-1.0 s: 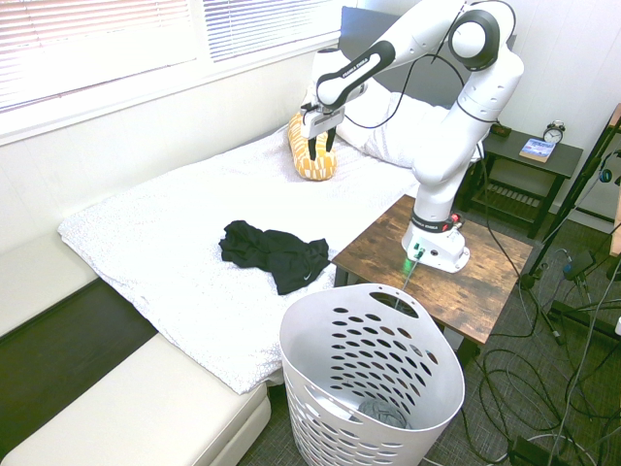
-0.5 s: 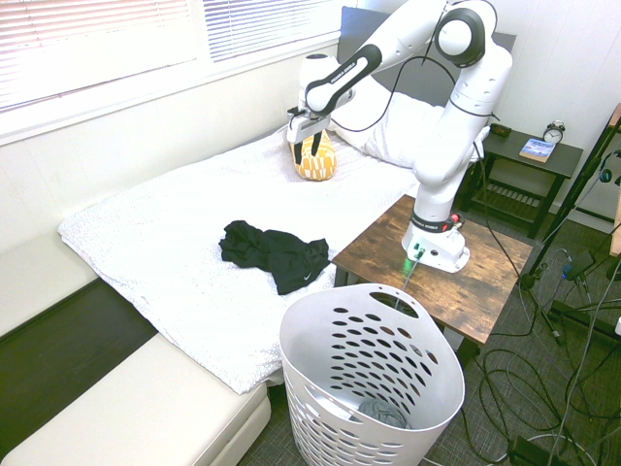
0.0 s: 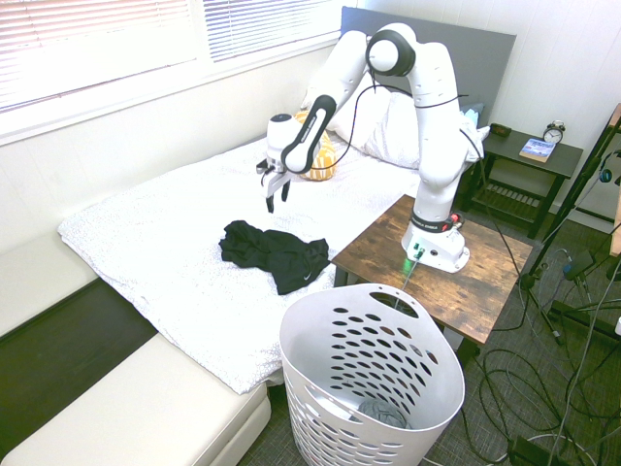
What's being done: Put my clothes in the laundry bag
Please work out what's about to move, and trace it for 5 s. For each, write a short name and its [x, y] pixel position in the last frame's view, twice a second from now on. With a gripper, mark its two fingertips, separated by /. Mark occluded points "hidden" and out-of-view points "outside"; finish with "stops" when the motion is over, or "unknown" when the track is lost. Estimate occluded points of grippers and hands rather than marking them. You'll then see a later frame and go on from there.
black shorts: [275, 255] [275, 255] [275, 255] [275, 255] [275, 255] [275, 254] [264, 237] [258, 226] [297, 229] [343, 252] [359, 291]
robot gripper: [271, 213]/[284, 201] [274, 245]/[289, 233] [275, 255]/[288, 244] [274, 249]/[281, 244] [272, 244]/[276, 242] [267, 232]/[271, 230] [249, 194]/[253, 192] [251, 172]/[254, 169] [300, 151]/[298, 149] [352, 165]/[347, 162] [374, 214]/[368, 210]

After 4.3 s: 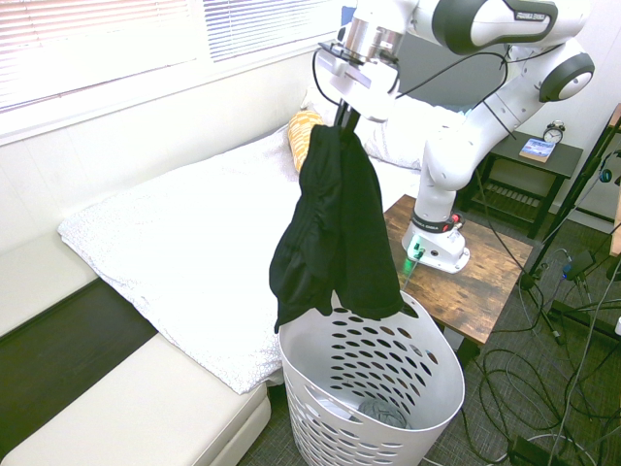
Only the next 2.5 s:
black shorts: [336, 234] [352, 273] [367, 311] [381, 352] [369, 408] [369, 408]
robot gripper: [343, 142]/[338, 139] [364, 191]/[358, 188] [385, 240]/[379, 236] [403, 285]/[397, 280] [378, 275]/[368, 261] [311, 225]/[314, 219]

